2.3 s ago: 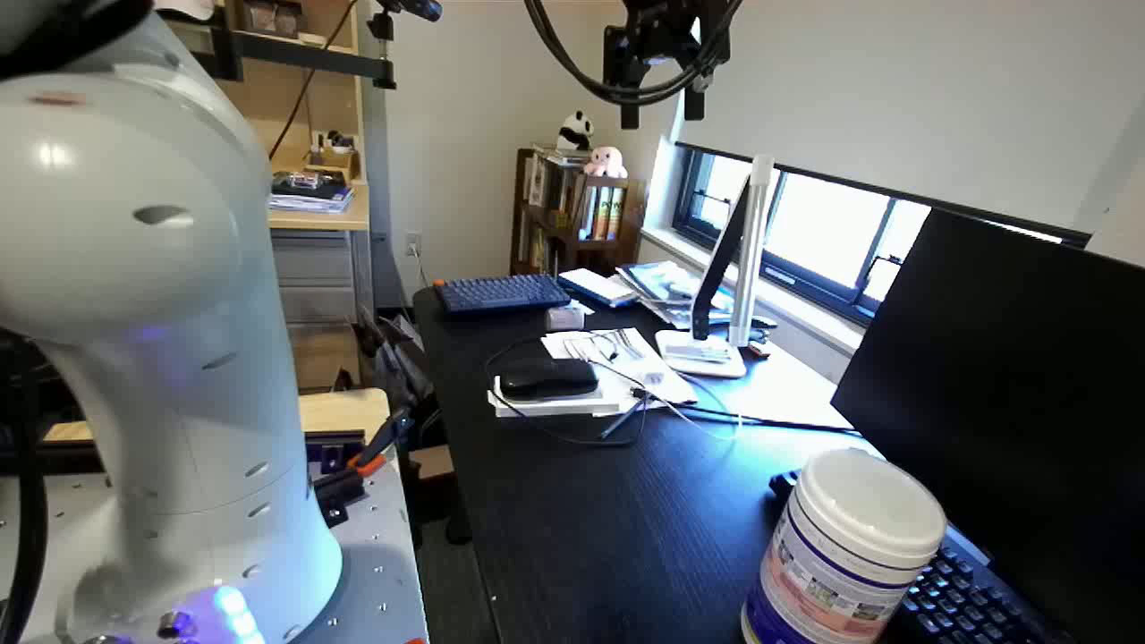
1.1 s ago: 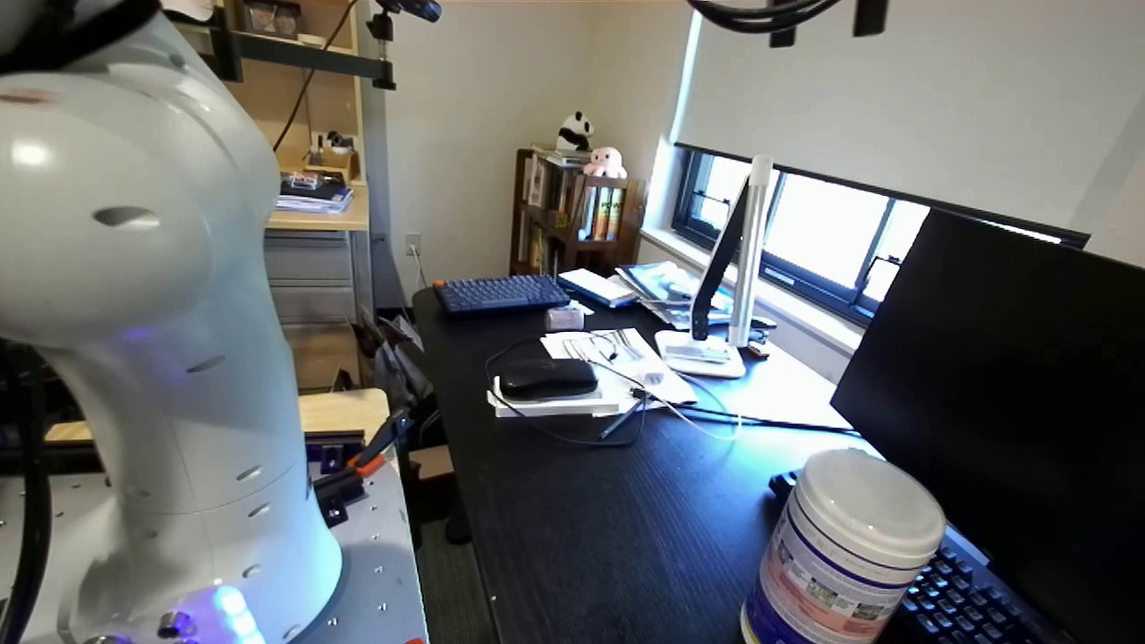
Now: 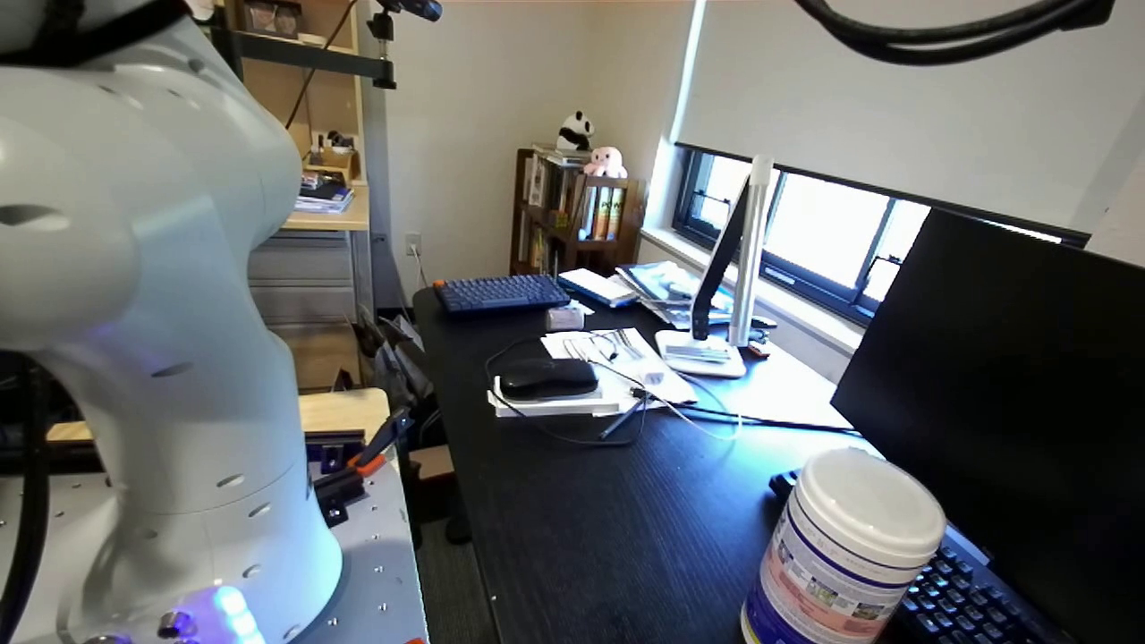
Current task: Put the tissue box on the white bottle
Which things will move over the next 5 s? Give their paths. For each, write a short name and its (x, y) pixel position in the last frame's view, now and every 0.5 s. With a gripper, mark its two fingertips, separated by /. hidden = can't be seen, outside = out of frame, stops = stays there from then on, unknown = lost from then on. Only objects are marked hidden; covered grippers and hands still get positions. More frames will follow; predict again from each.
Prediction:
gripper: outside/(1089, 29) outside outside outside outside outside outside outside outside outside outside

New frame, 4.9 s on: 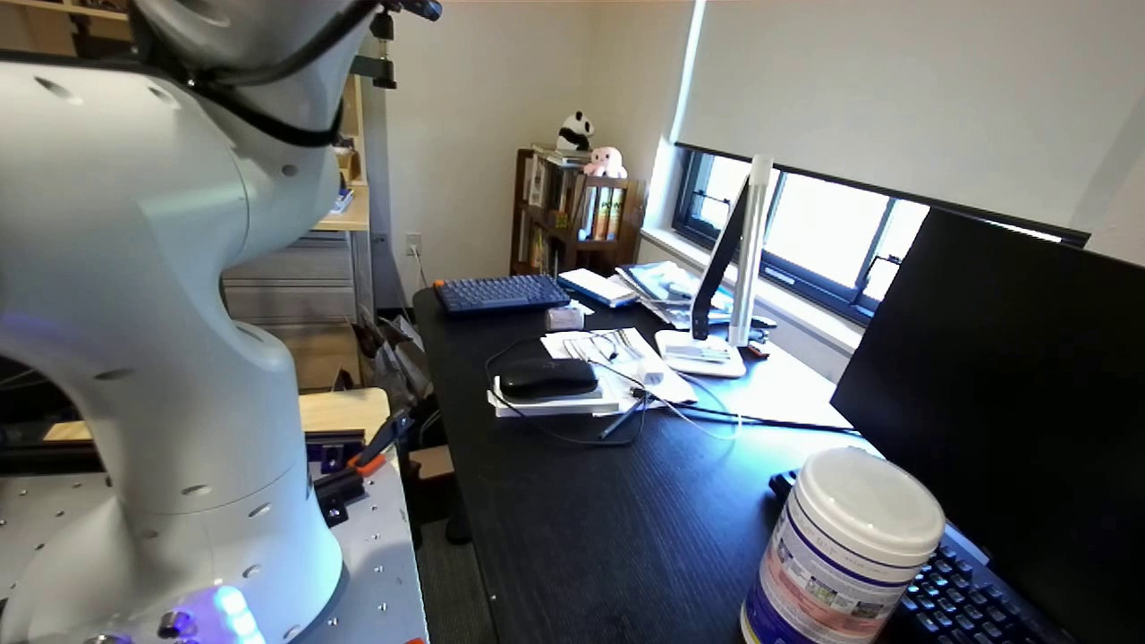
yellow patterned tissue box: hidden hidden hidden (1104, 478) (1050, 446) (989, 406) (977, 424) (944, 427) (938, 395) (939, 404) (929, 419)
gripper: outside outside outside outside/(1143, 328) (1069, 305)/(1050, 298) (916, 314)/(903, 308) (926, 346)/(912, 341) (890, 346)/(877, 341) (884, 314)/(872, 310) (885, 323)/(872, 319) (861, 341)/(849, 335)

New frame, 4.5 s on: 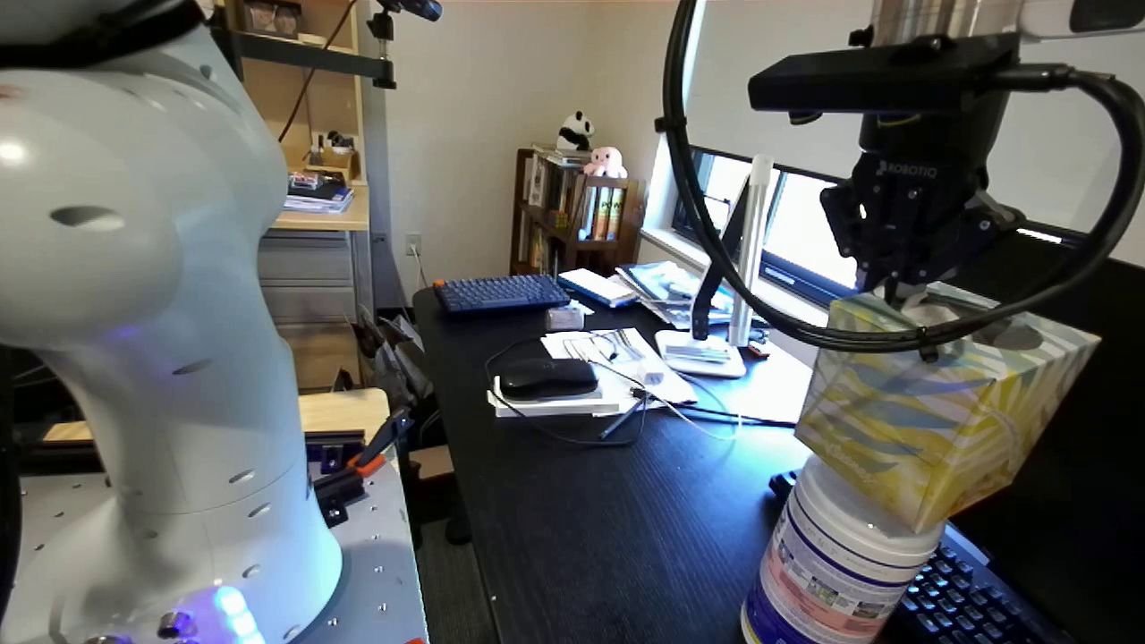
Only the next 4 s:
yellow patterned tissue box: (939, 402) (930, 418) (920, 434) (919, 439) (923, 436) stops
gripper: (887, 322)/(874, 317) (861, 340)/(849, 335) (862, 352)/(851, 347) (881, 354)/(869, 348) (892, 351)/(876, 344) (924, 354)/(863, 328) (1007, 277)/(891, 247) (1022, 137)/(904, 131) (836, 198)/(761, 188)

